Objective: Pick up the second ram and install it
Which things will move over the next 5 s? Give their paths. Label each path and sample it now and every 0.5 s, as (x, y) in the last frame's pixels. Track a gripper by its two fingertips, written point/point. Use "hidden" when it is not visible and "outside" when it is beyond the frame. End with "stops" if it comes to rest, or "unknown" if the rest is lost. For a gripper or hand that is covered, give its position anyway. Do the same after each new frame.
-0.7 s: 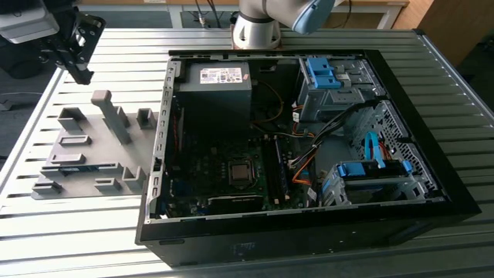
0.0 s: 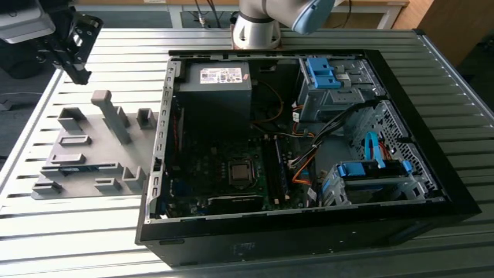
gripper: (85, 87)/(84, 87) (81, 87)/(81, 87) (76, 90)/(75, 90) (64, 96)/(63, 96) (53, 98)/(52, 98) (43, 99)/(42, 99) (39, 103)/(39, 103) stops

